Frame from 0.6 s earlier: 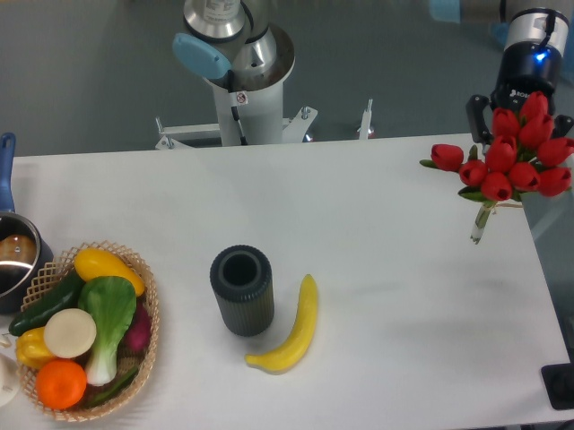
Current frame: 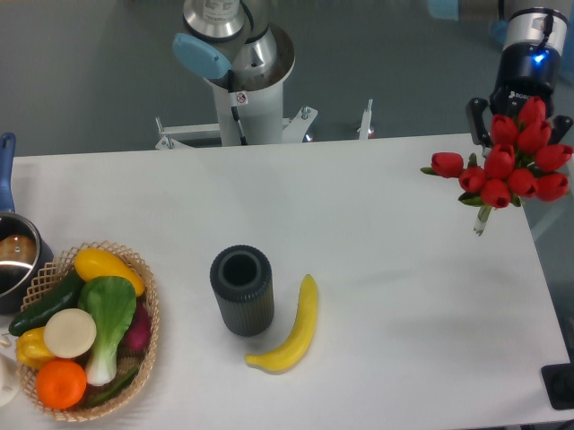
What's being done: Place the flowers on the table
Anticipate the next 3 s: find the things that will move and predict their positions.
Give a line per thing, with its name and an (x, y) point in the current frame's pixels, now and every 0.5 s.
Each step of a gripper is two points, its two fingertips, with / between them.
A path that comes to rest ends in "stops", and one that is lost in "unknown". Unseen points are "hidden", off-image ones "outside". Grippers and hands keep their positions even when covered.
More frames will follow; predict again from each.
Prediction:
red tulip bouquet: (504, 165) (491, 181) (472, 203) (428, 244) (398, 276) (388, 290) (388, 297)
gripper: (513, 191)/(486, 185) (515, 184)/(488, 181) (491, 204)/(465, 202) (454, 231)/(431, 227) (425, 269)/(407, 263) (414, 280)/(395, 273) (418, 288)/(396, 280)

